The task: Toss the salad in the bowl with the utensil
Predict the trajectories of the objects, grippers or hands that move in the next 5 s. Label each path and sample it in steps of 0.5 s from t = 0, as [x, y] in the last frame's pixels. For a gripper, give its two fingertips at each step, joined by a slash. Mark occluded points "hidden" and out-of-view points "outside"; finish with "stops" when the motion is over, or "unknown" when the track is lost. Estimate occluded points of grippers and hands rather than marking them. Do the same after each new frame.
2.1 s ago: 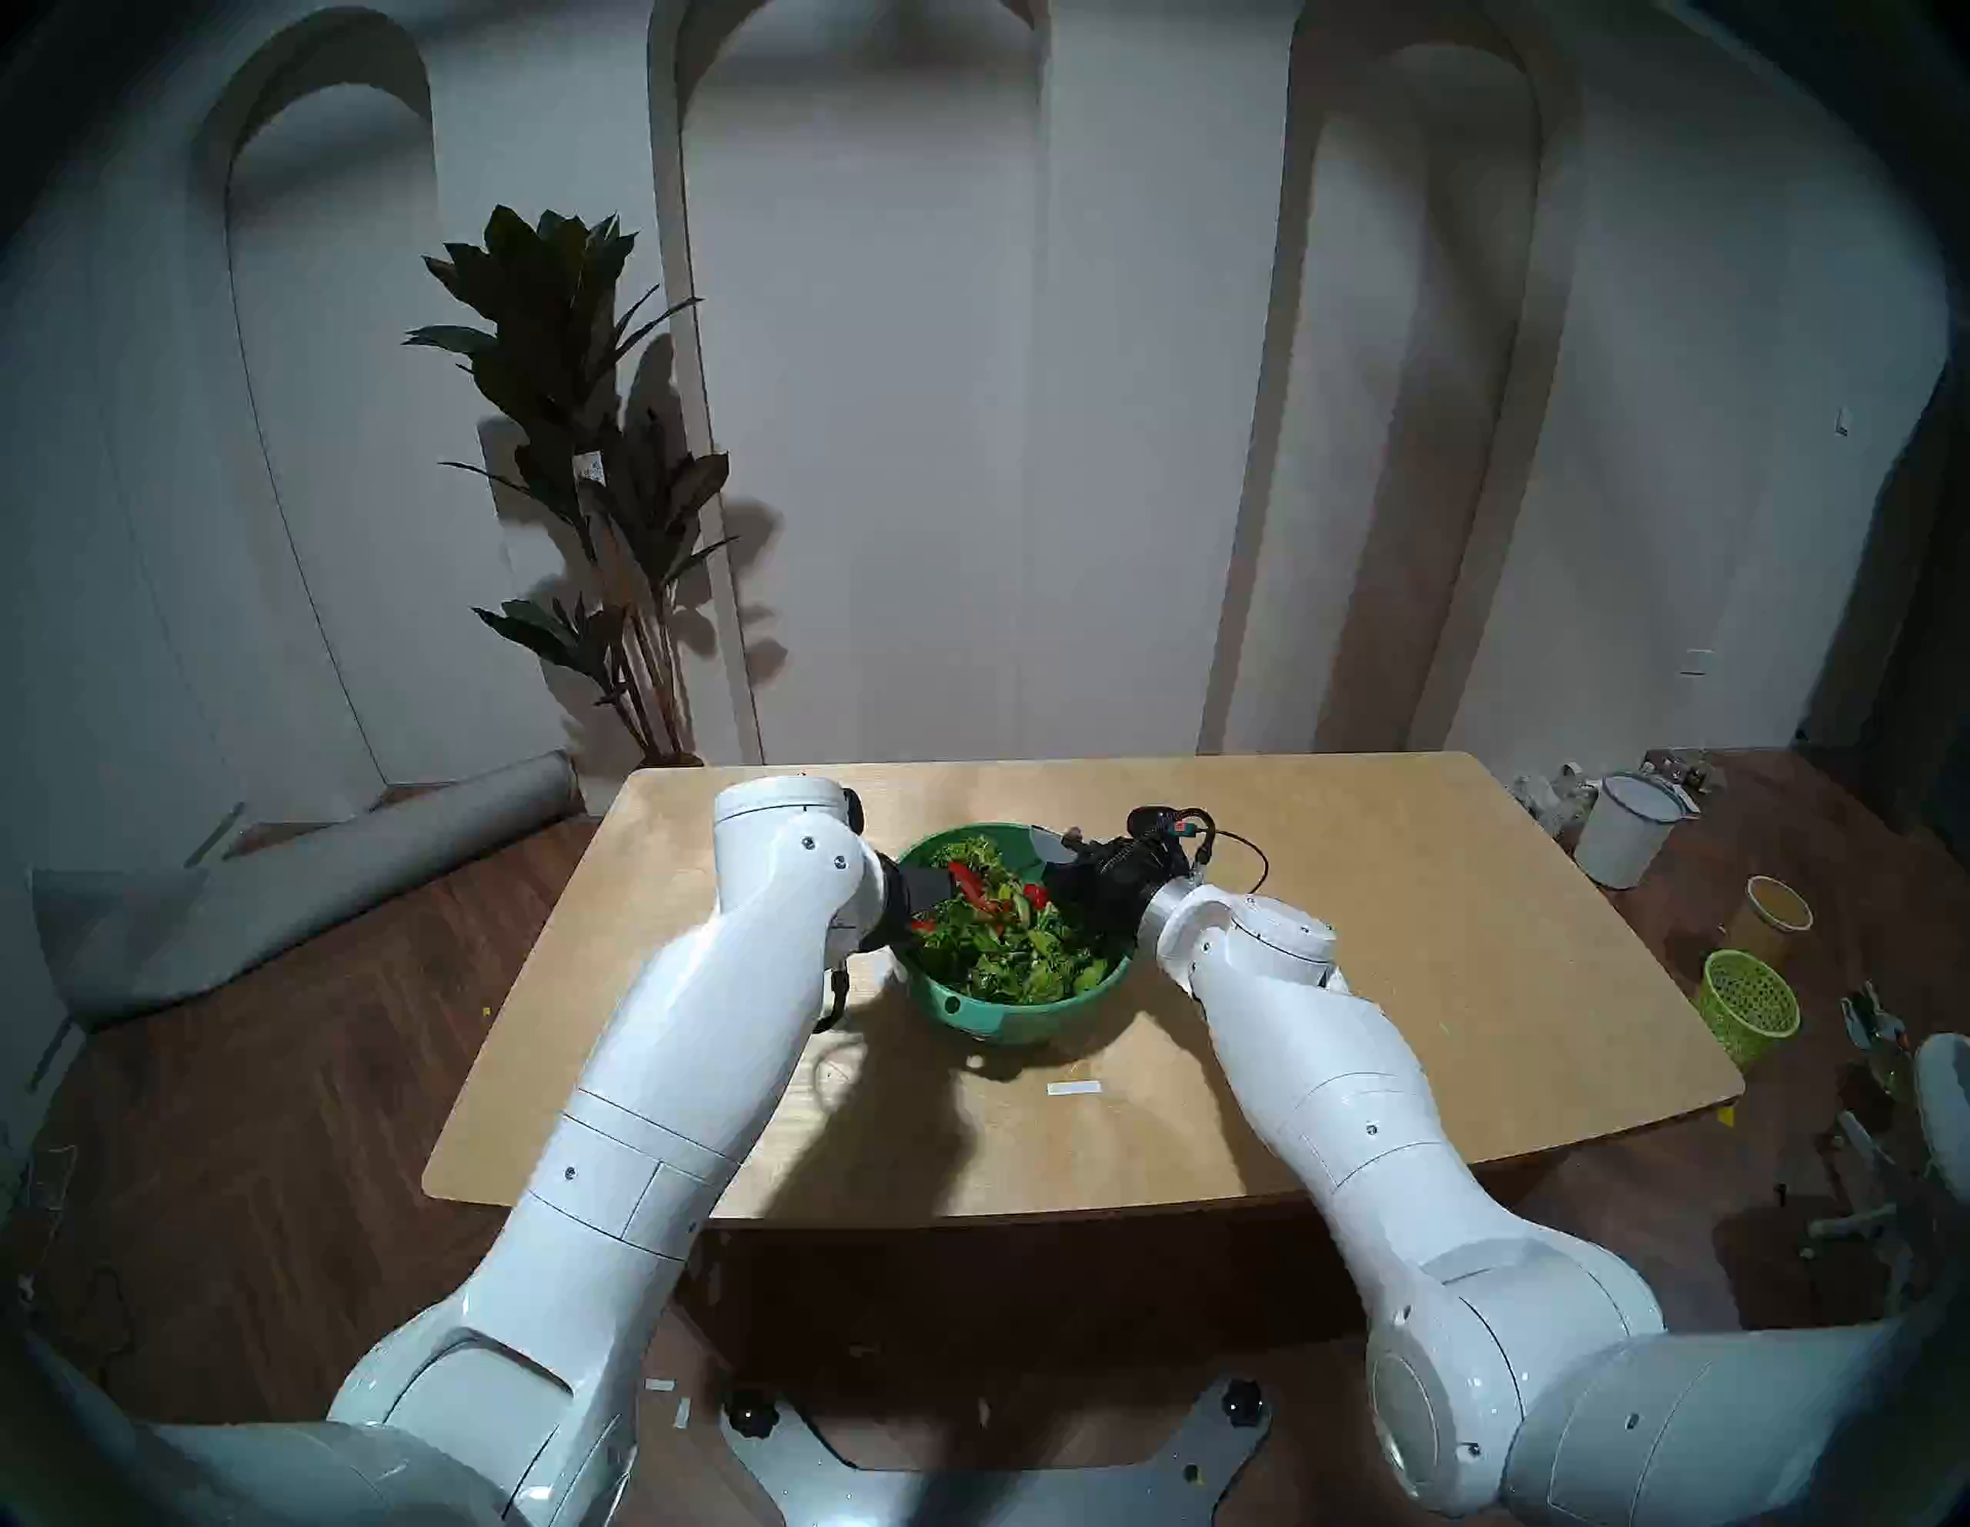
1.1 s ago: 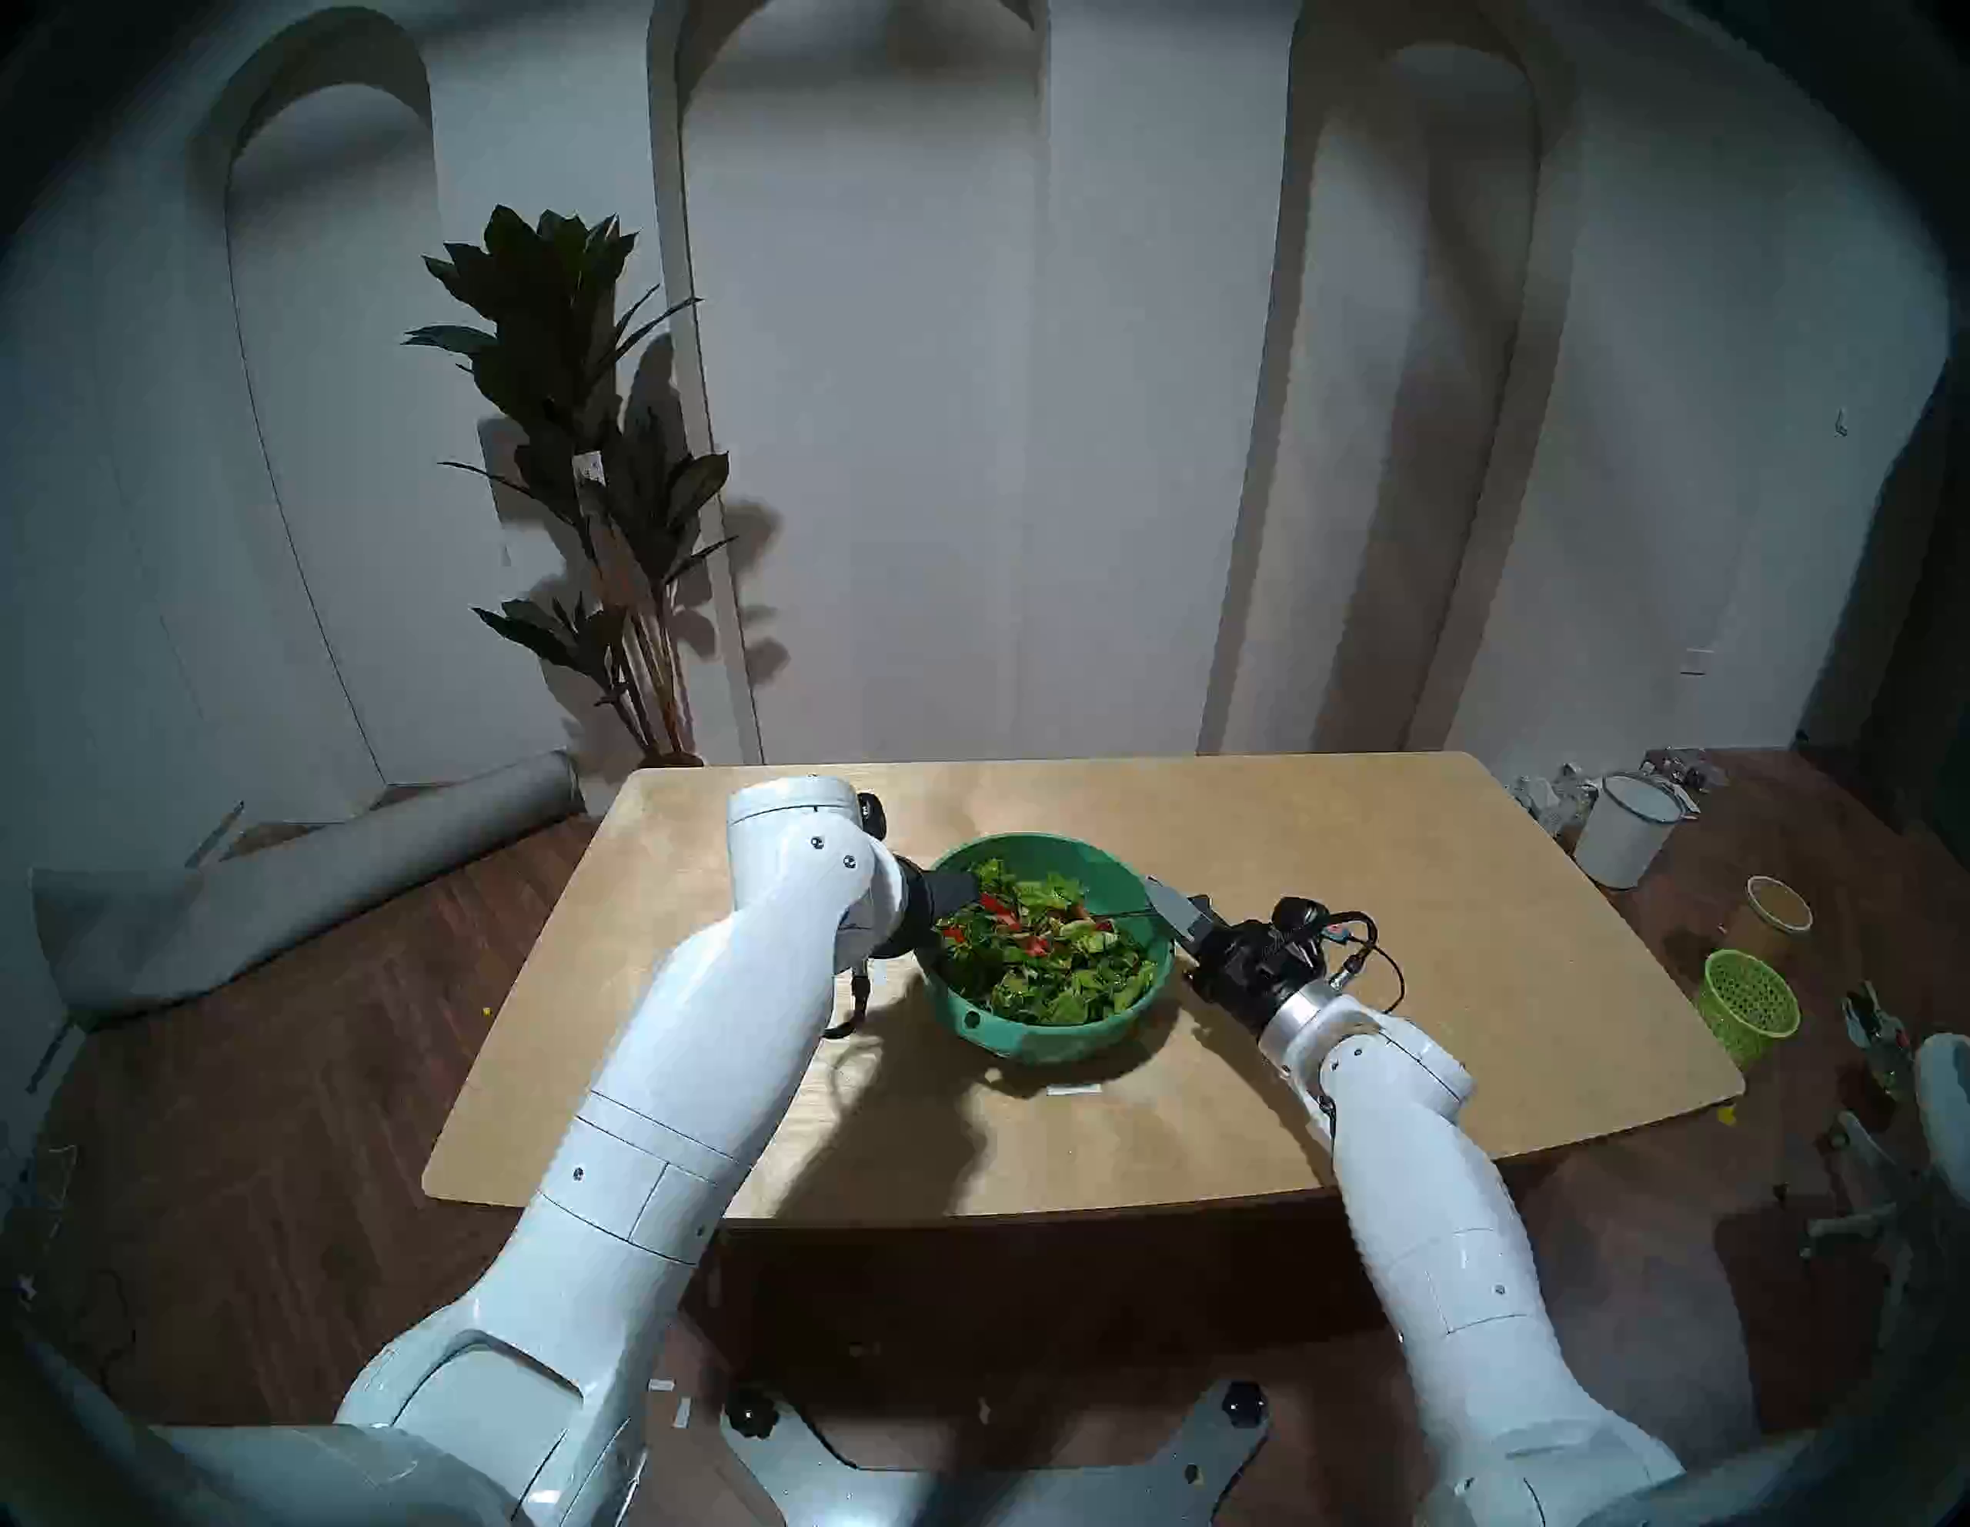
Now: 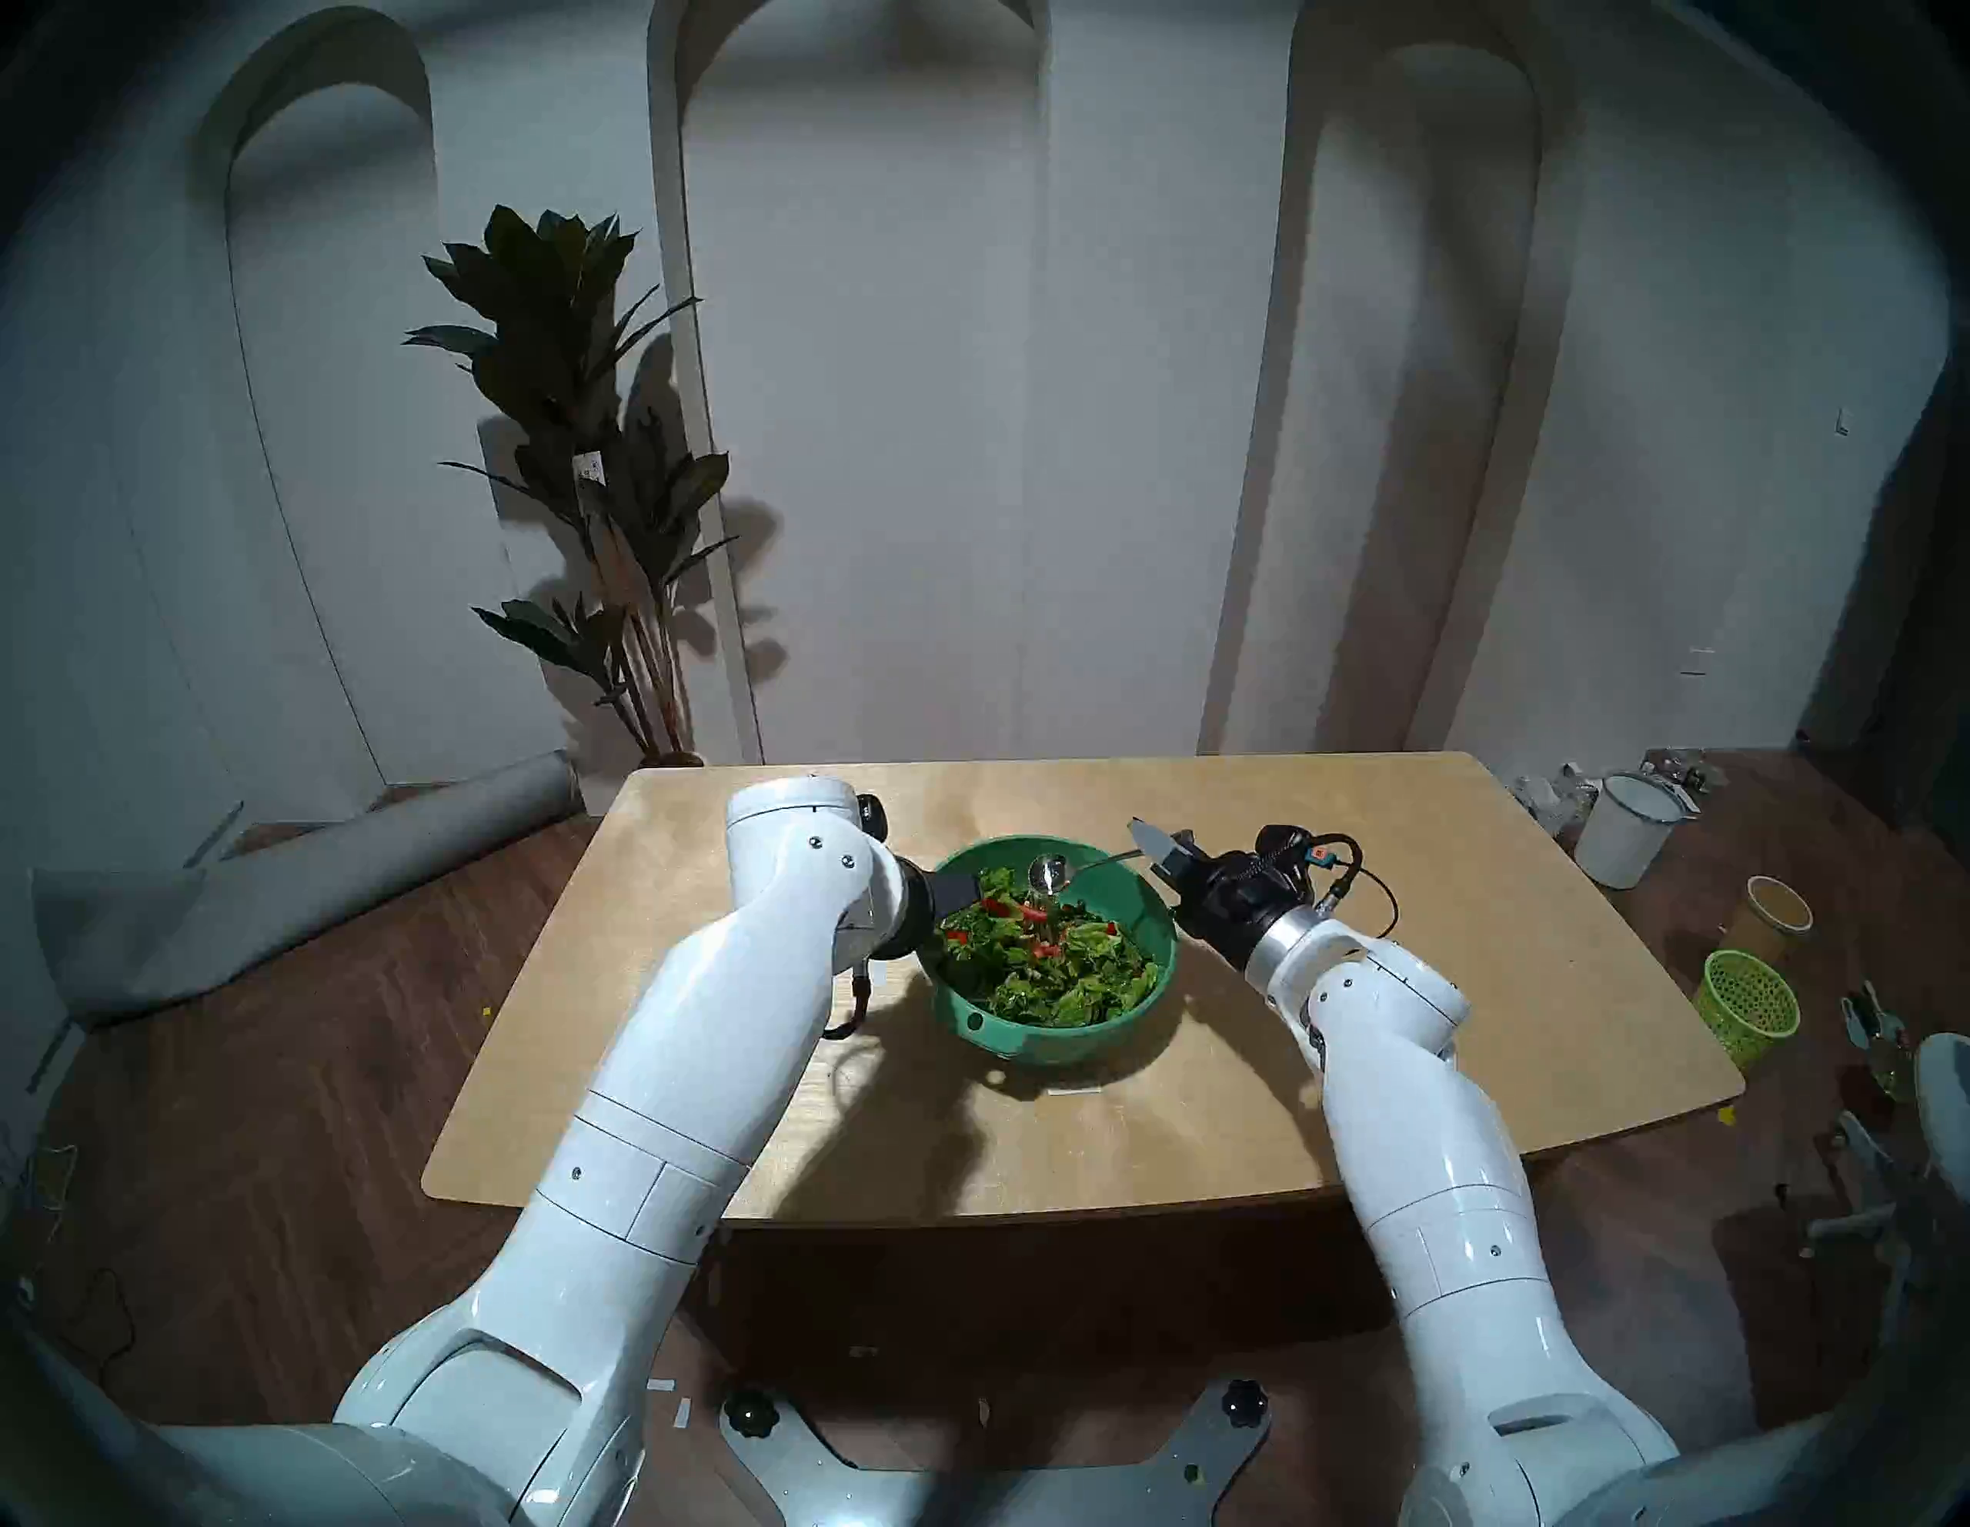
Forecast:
metal ladle: [1105, 859] [1116, 855] [1105, 855] [1073, 863] [1055, 861] [1048, 860] [1045, 872] [1042, 883] [1049, 894] [1071, 905] [1093, 916]
robot's right gripper: [1118, 824]/[1117, 823] [1130, 824]/[1128, 823] [1105, 807]/[1103, 807] [1064, 818]/[1062, 818] [1025, 821]/[1023, 821] [1043, 796]/[1041, 795] [1037, 825]/[1036, 825] [1030, 863]/[1028, 864] [1006, 854]/[1005, 854] [1008, 905]/[1006, 905] [1095, 896]/[1093, 896]

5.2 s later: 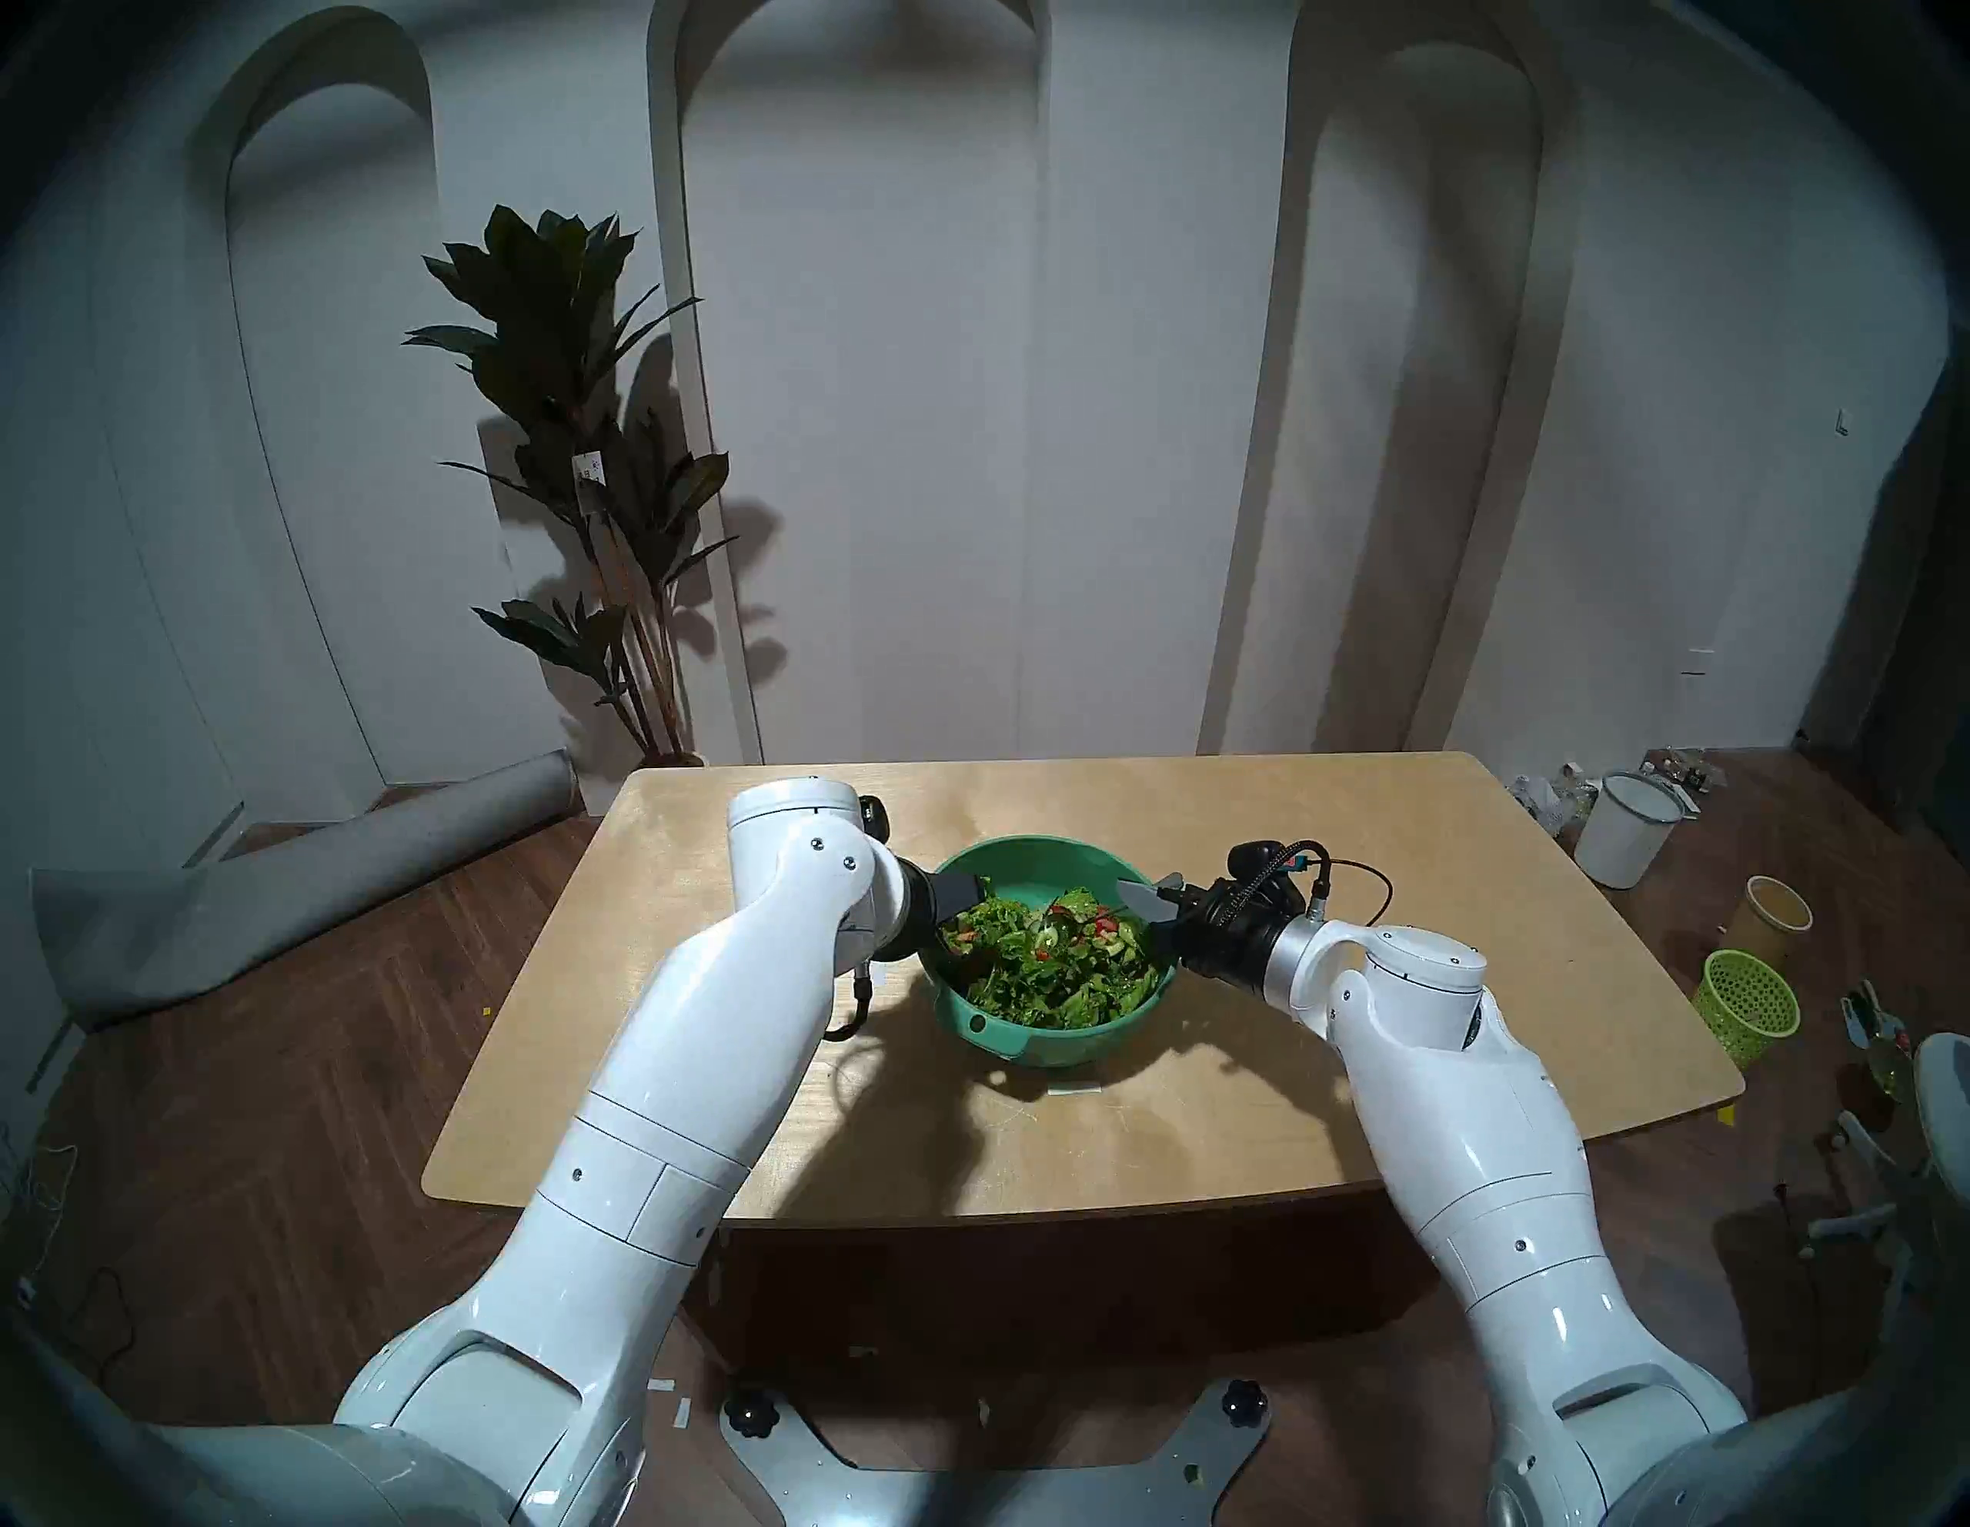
metal ladle: [1102, 920] [1079, 873] [1078, 780] [1094, 813] [1061, 941] [1077, 1026] [1081, 1033] [1075, 1034] [1077, 1057] [1038, 1104] [1053, 1058]
robot's right gripper: [1108, 887]/[1106, 887] [1083, 826]/[1081, 826] [1074, 748]/[1072, 749] [1105, 771]/[1103, 772] [1074, 902]/[1073, 905] [1080, 1013]/[1078, 1016] [1085, 1000]/[1084, 1004] [1066, 1011]/[1066, 1015] [1067, 1035]/[1067, 1040] [1020, 1117]/[1021, 1121] [1019, 1064]/[1020, 1067]

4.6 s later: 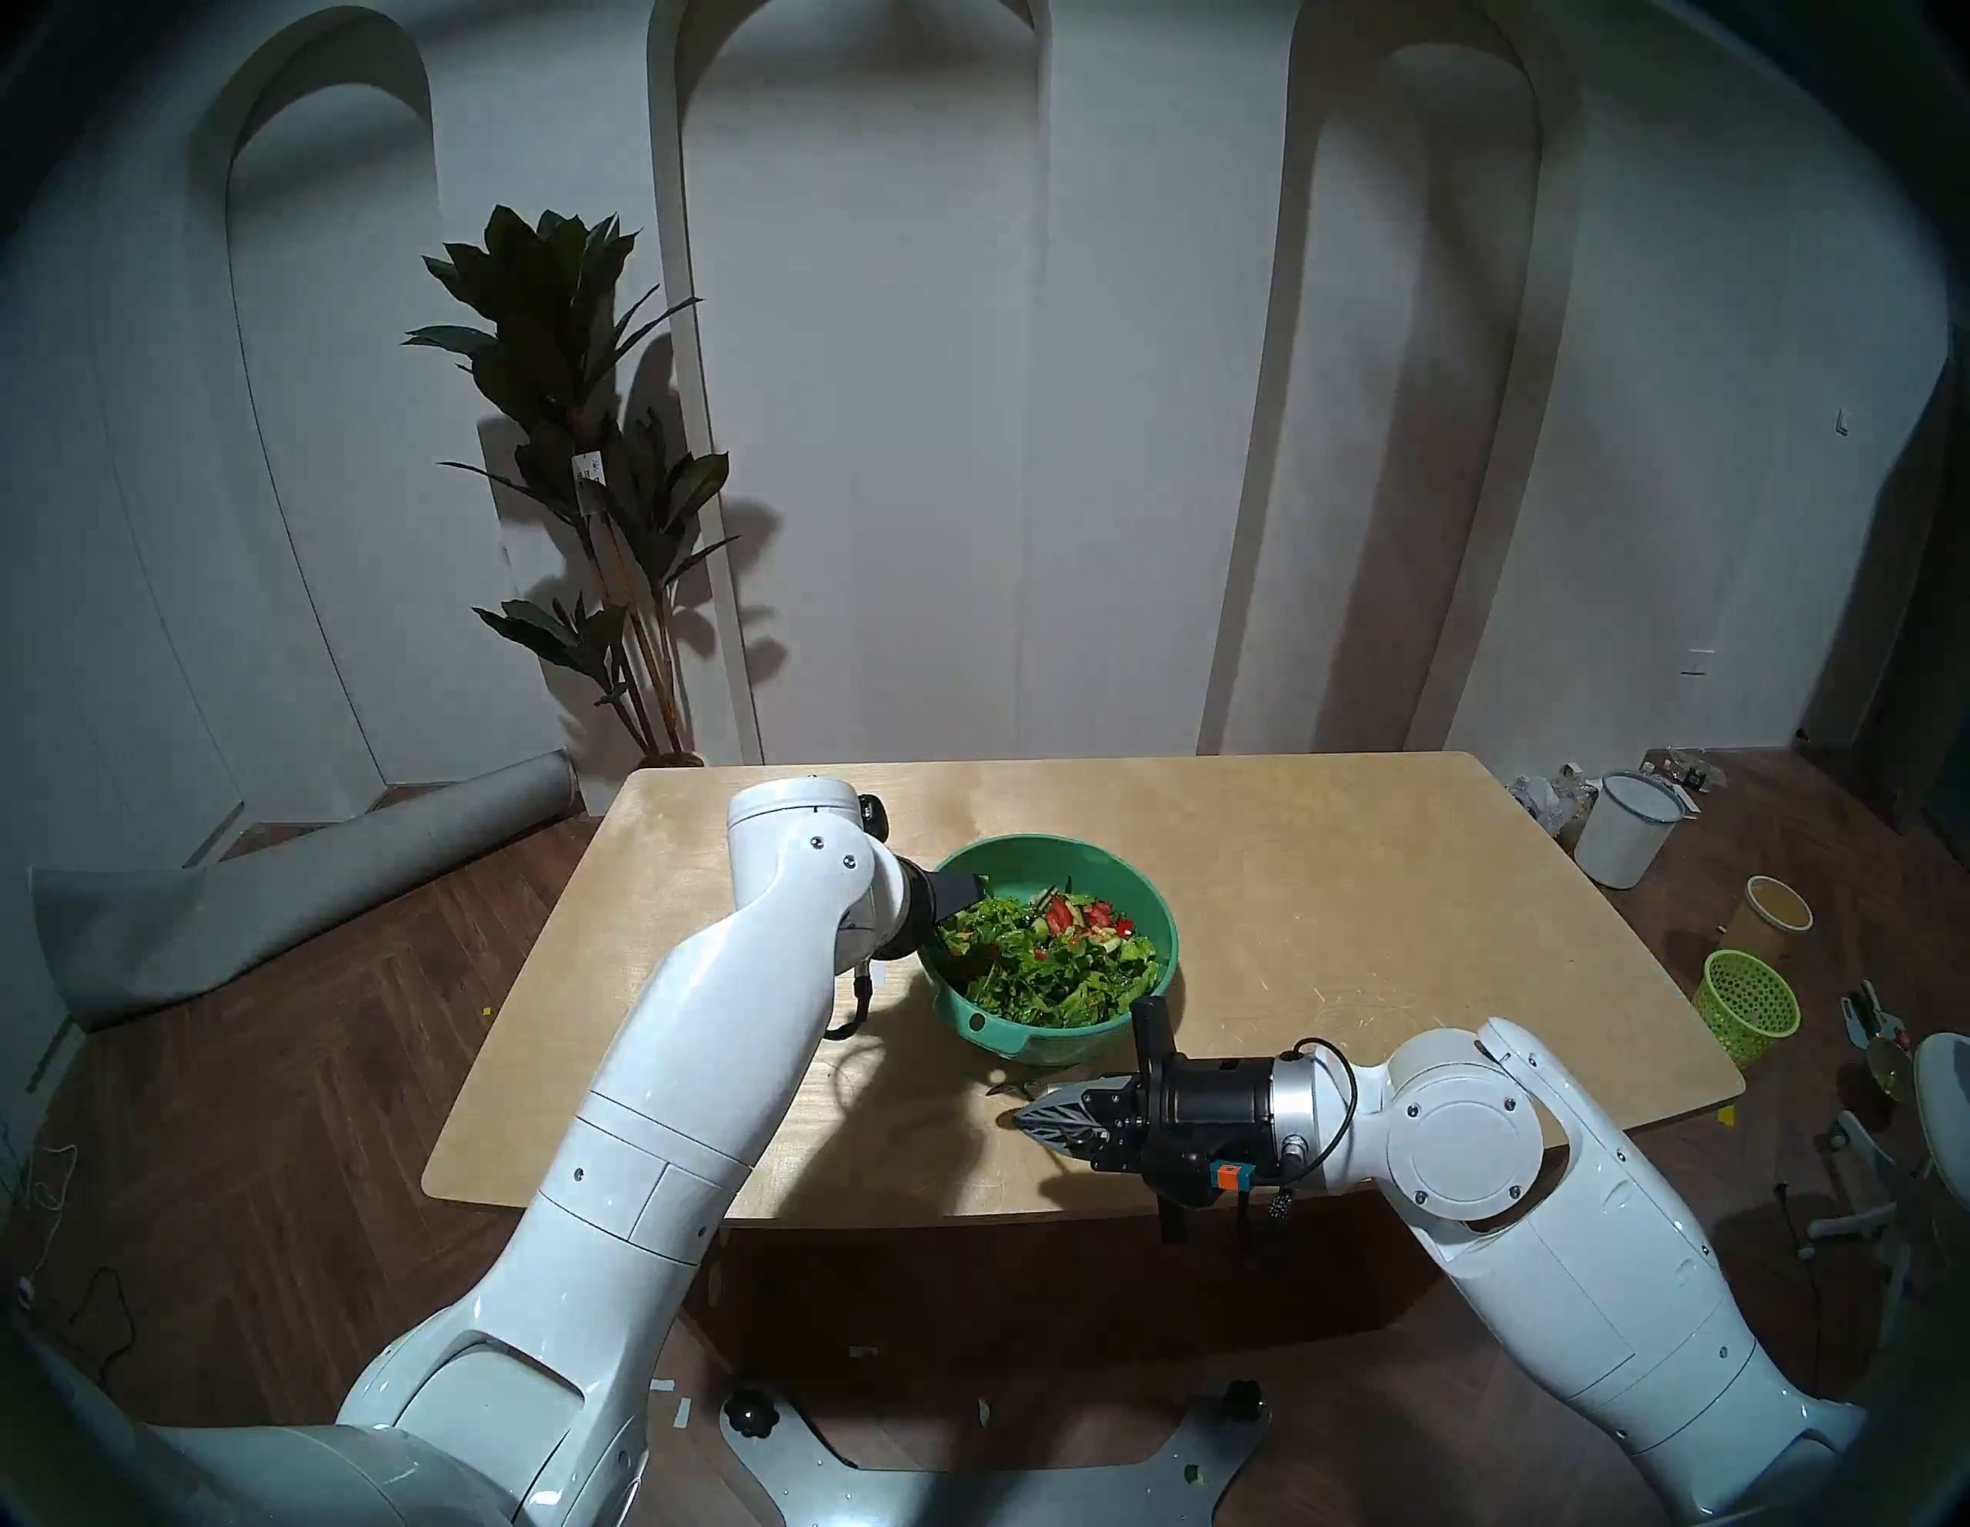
green bowl of salad: [1050, 948] [1050, 948] [1050, 948] [1050, 948] [1050, 948] [1050, 948] [1044, 948] [1037, 948] [1041, 943] [1044, 933] [1034, 911]
metal ladle: [1028, 1114] [1059, 1044] [1057, 1053] [1054, 1063] [1065, 1049] [1096, 1001] [1092, 974] [1080, 951] [1092, 991] [1108, 1019] [1120, 988]
robot's right gripper: [1015, 1120]/[1016, 1124] [1024, 1038]/[1025, 1042] [1056, 943]/[1057, 948] [1039, 1001]/[1039, 1005] [1015, 1069]/[1015, 1073] [1064, 1011]/[1063, 1015] [1104, 923]/[1102, 926] [1060, 932]/[1058, 934] [1060, 1022]/[1059, 1025] [1092, 1021]/[1093, 1024] [1105, 989]/[1106, 992]

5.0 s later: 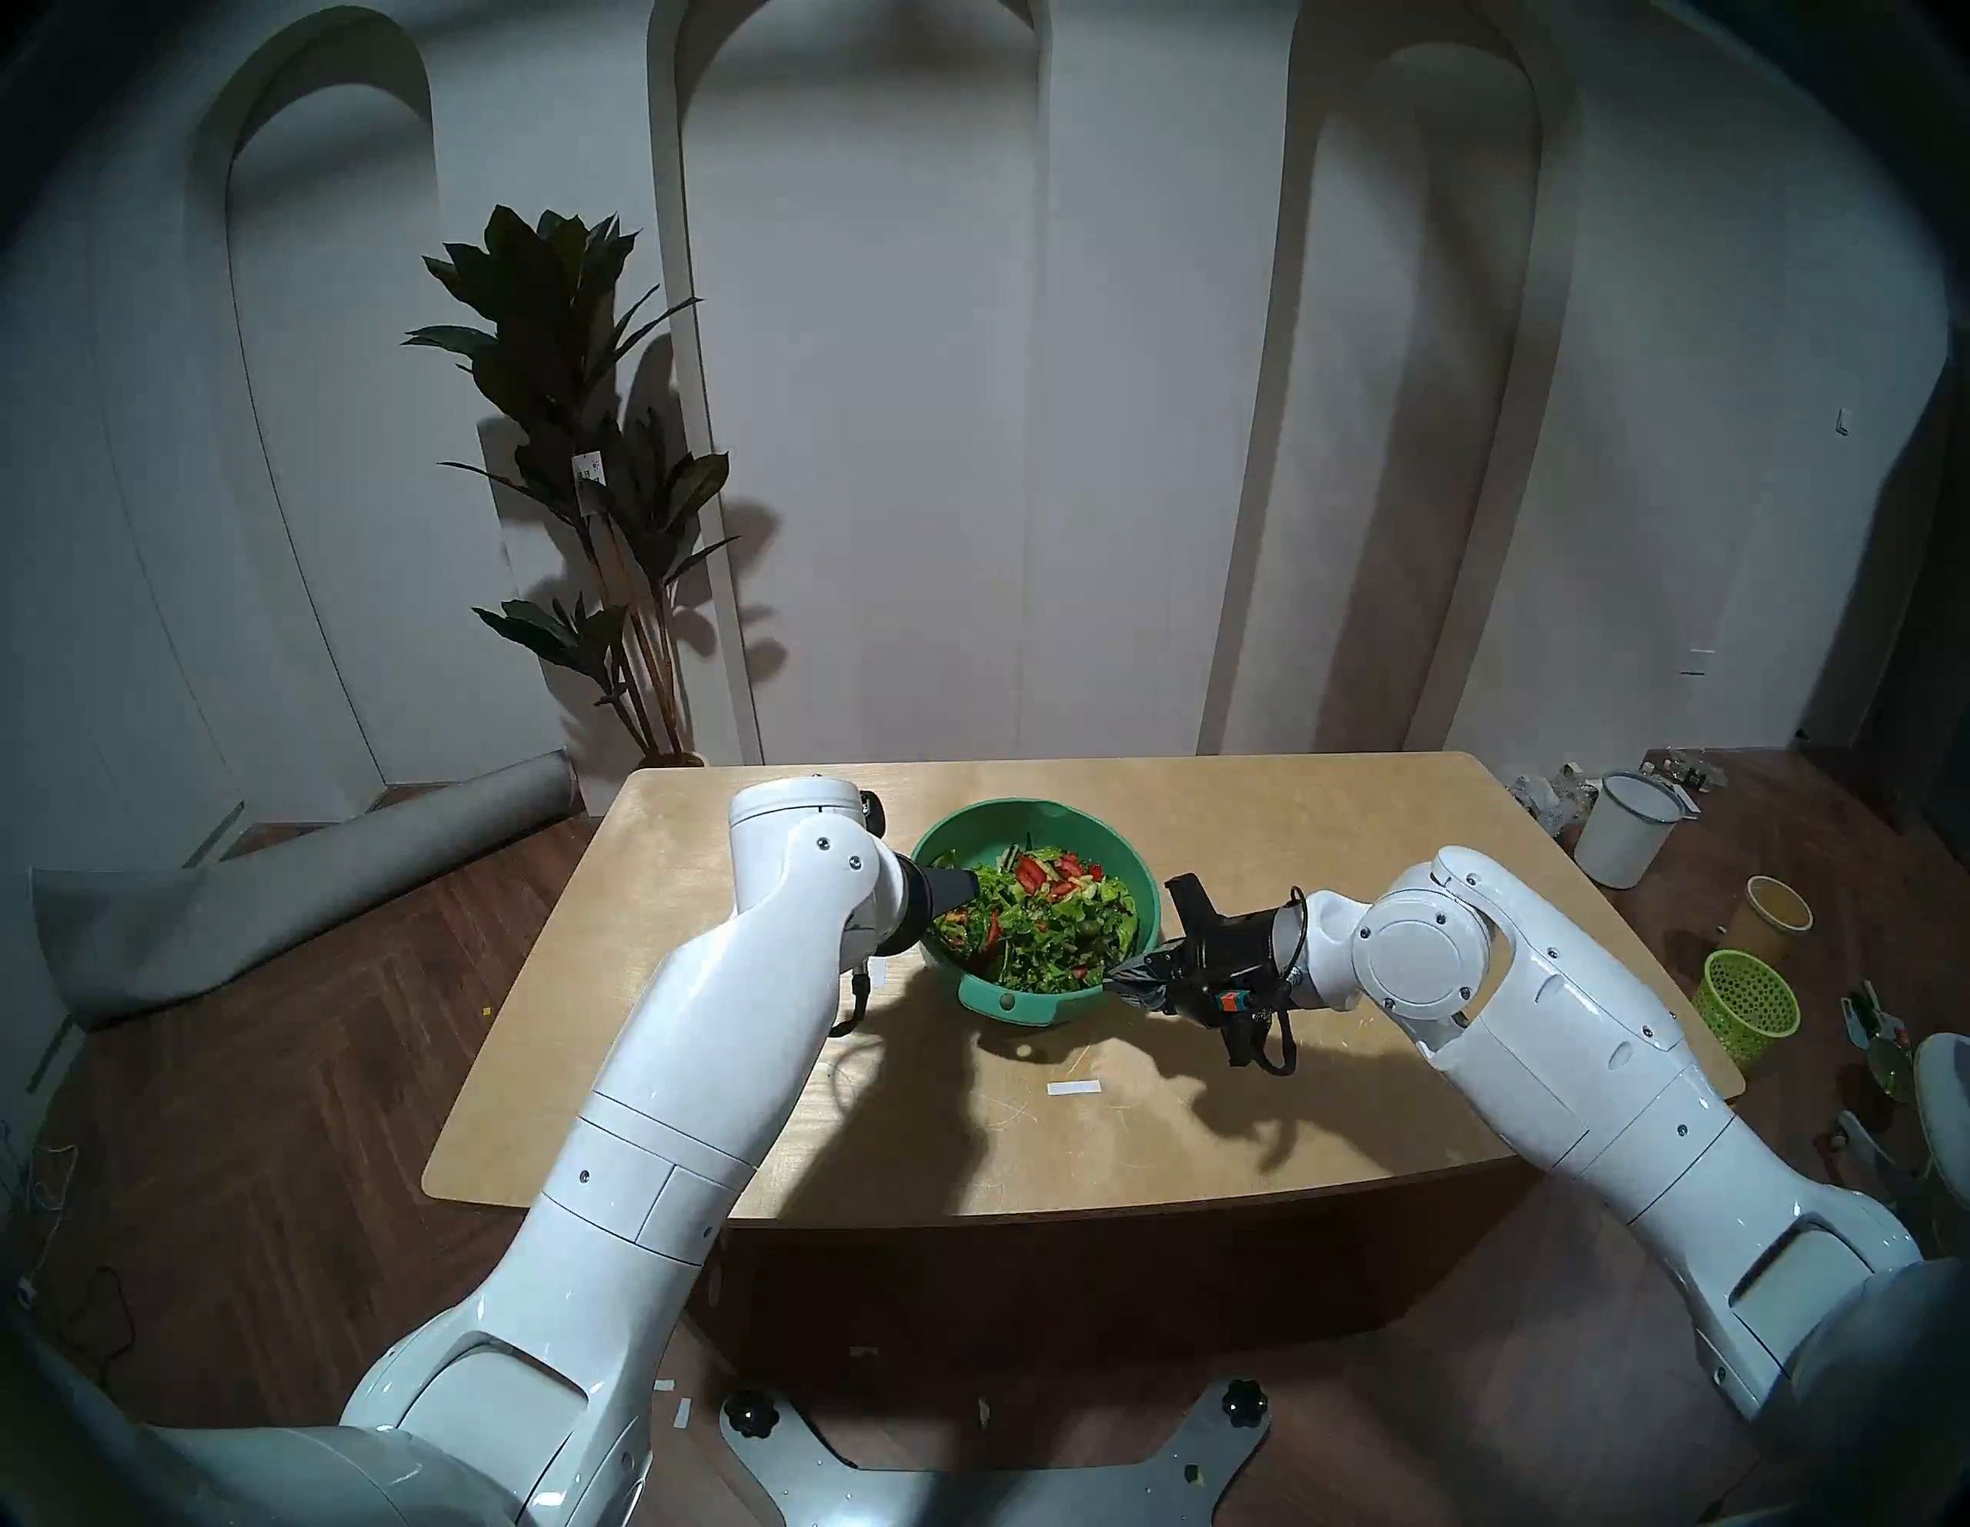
metal ladle: [1120, 988] [1117, 976] [1089, 1015] [1061, 1054] [1045, 976] [1053, 901] [1043, 895] [1050, 944] [1065, 947] [1060, 914] [1039, 890]
robot's right gripper: [1105, 989]/[1106, 992] [1099, 973]/[1100, 976] [1062, 1011]/[1063, 1013] [1031, 1043]/[1032, 1046] [1014, 987]/[1015, 990] [1027, 879]/[1027, 883] [1014, 864]/[1013, 867] [1010, 939]/[1010, 942] [1055, 952]/[1056, 954] [1032, 901]/[1033, 904] [1011, 867]/[1011, 870]

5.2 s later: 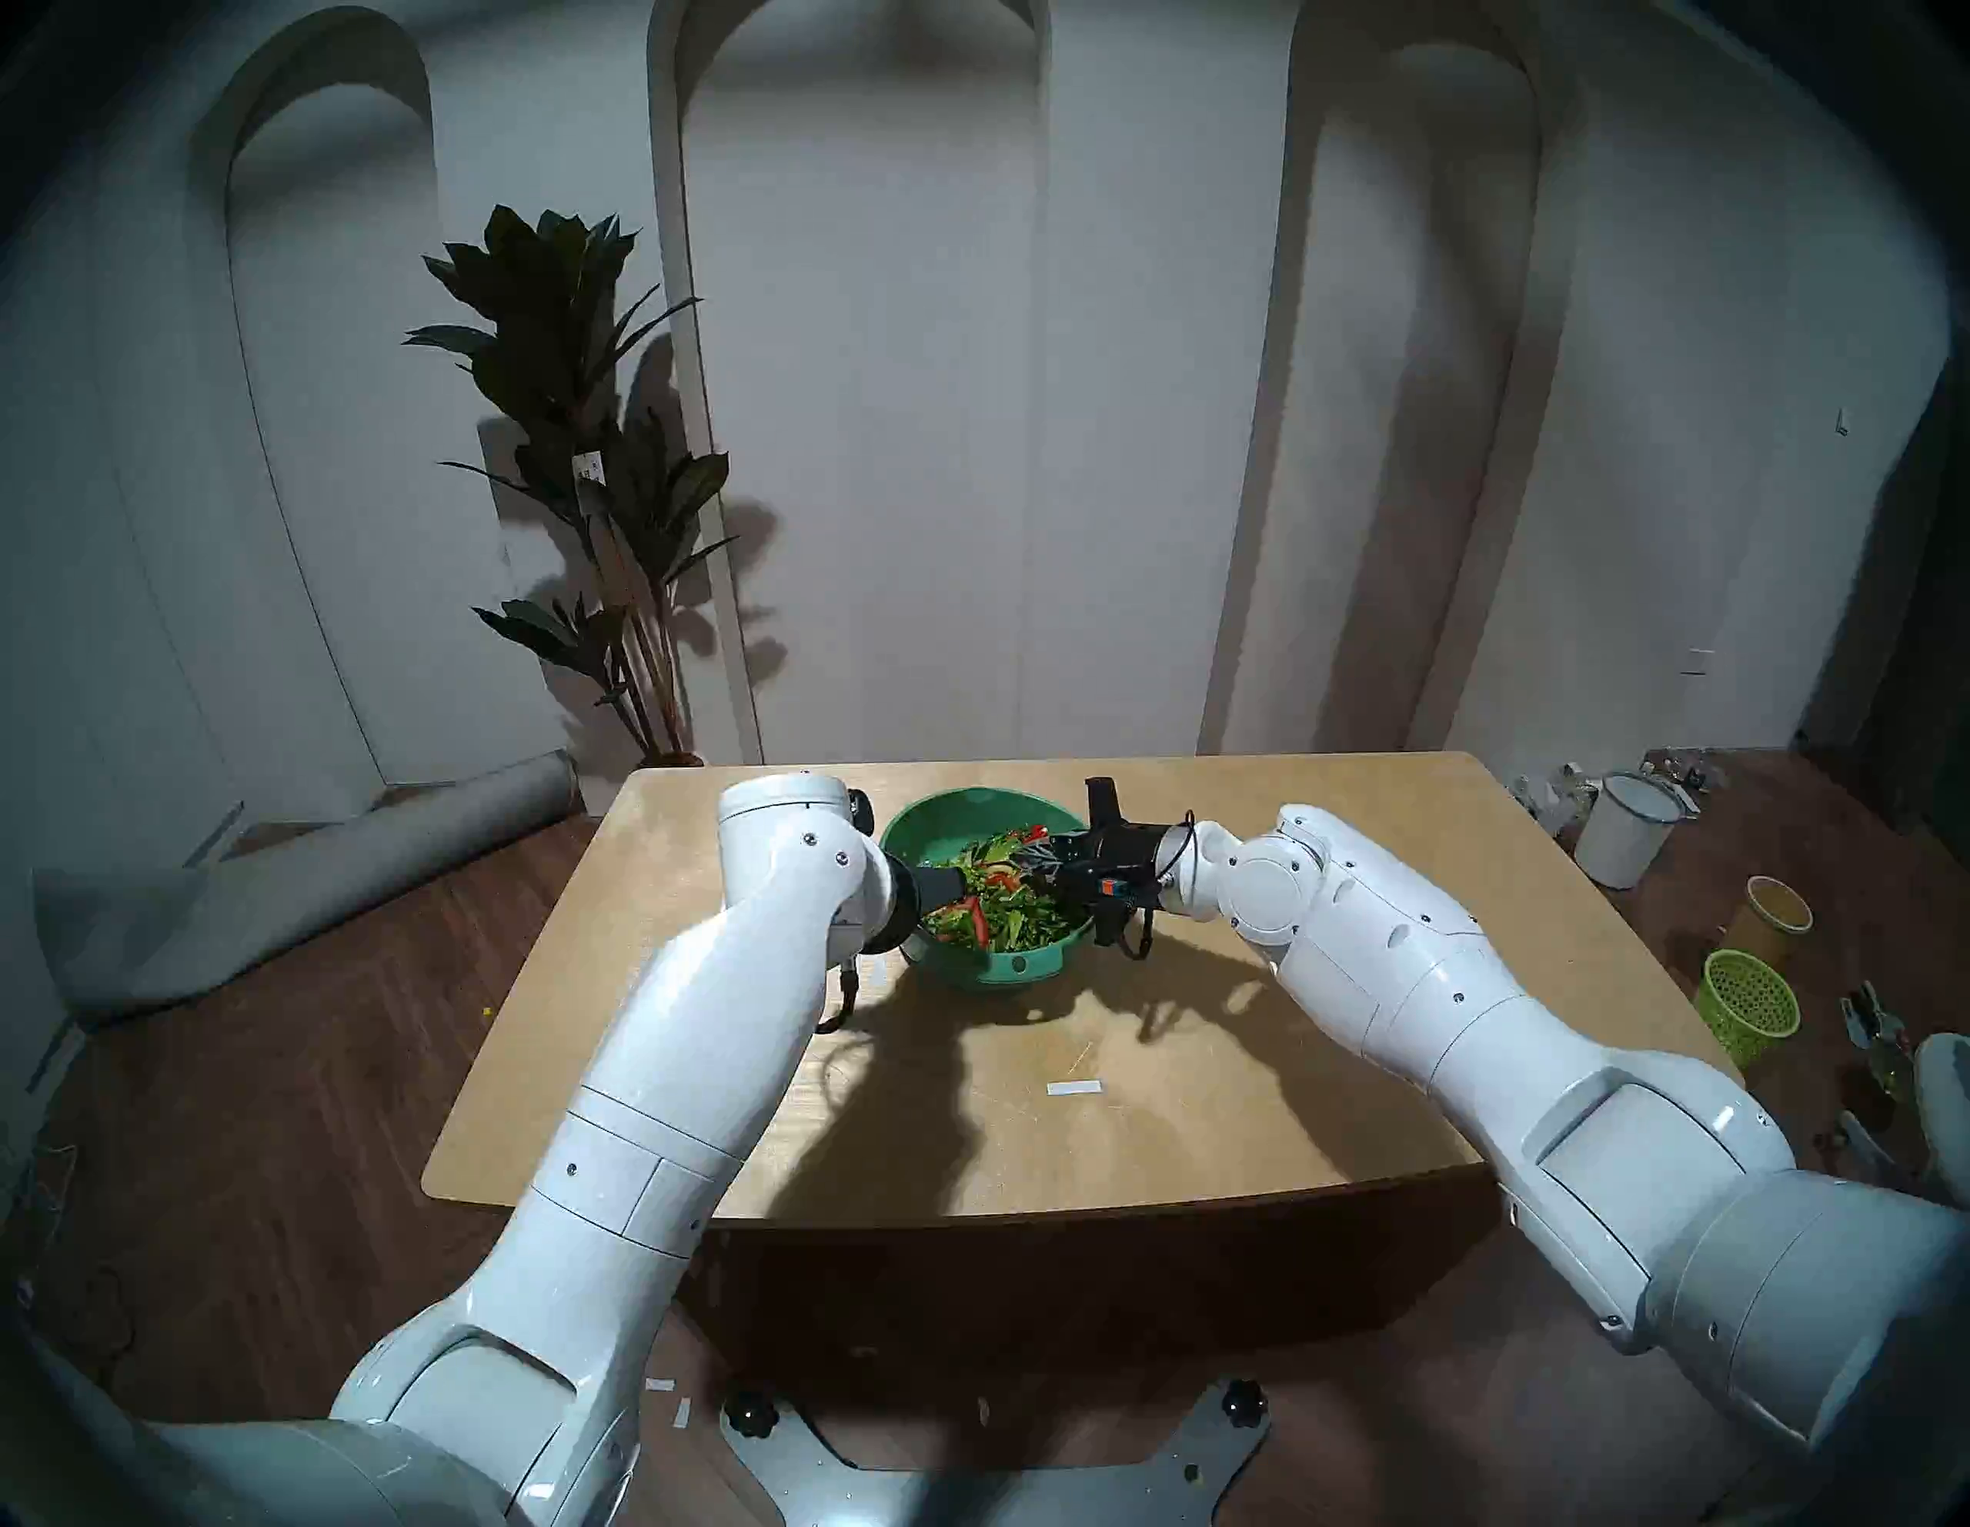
green bowl of salad: [991, 887] [1037, 914] stops
metal ladle: [1031, 880] [1031, 868] [1039, 867] [1031, 880] [984, 941] [1010, 951] [1080, 893] [1108, 927] [1083, 896] [1078, 879] [1068, 874]
robot's right gripper: [1003, 854]/[1003, 857] [968, 831]/[968, 834] [979, 786]/[978, 789] [985, 815]/[983, 818] [908, 933]/[906, 936] [979, 912]/[977, 915] [1052, 849]/[1050, 851] [1067, 888]/[1065, 890] [1042, 853]/[1040, 855] [1065, 799]/[1064, 801] [1035, 839]/[1033, 841]

